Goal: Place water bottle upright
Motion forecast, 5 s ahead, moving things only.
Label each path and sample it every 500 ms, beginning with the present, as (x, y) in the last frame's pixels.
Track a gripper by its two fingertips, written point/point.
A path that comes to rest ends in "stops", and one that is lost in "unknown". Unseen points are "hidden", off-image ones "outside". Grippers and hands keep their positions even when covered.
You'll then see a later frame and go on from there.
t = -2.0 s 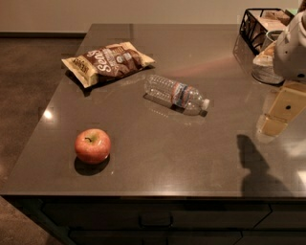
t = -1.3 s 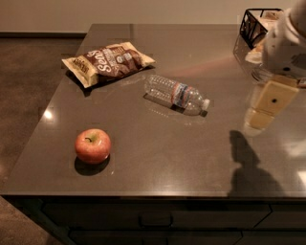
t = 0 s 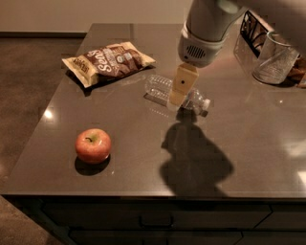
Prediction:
clear plastic water bottle: (176, 95) (176, 95) (176, 95) (176, 95) (176, 94) (173, 83) (169, 72) (165, 60) (163, 48) (162, 42) (163, 41)
robot gripper: (172, 108)/(182, 78) (166, 110)/(177, 79) (167, 111)/(178, 80) (170, 111)/(181, 84) (176, 107)/(183, 90) (176, 96)/(181, 79) (175, 85)/(179, 68) (174, 72)/(172, 54) (174, 59)/(166, 42) (174, 52)/(164, 35) (175, 52)/(164, 34)

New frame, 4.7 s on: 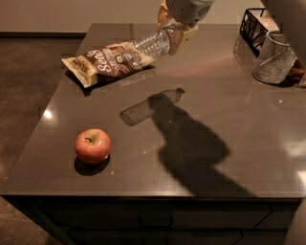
clear plastic water bottle: (162, 42) (163, 41) (172, 36) (186, 29) (201, 22) (204, 27) (207, 32) (204, 35) (201, 33) (198, 41) (196, 48)
robot gripper: (174, 53)/(163, 35) (175, 51)/(164, 34) (183, 45)/(171, 28) (196, 37)/(183, 20) (210, 28)/(198, 11) (206, 26)/(206, 16) (201, 23)/(213, 21) (196, 29)/(212, 24) (191, 30)/(210, 24) (188, 39)/(208, 33) (185, 48)/(205, 41)

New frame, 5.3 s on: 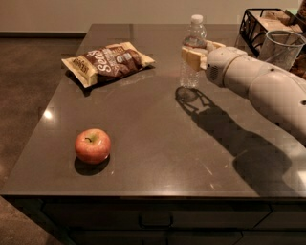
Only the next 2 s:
clear plastic water bottle: (193, 53) (191, 57) (189, 59) (188, 61) (186, 62)
robot gripper: (183, 53)/(202, 46) (181, 56)/(200, 49) (176, 60)/(204, 49) (170, 65)/(210, 48) (163, 71)/(216, 47)

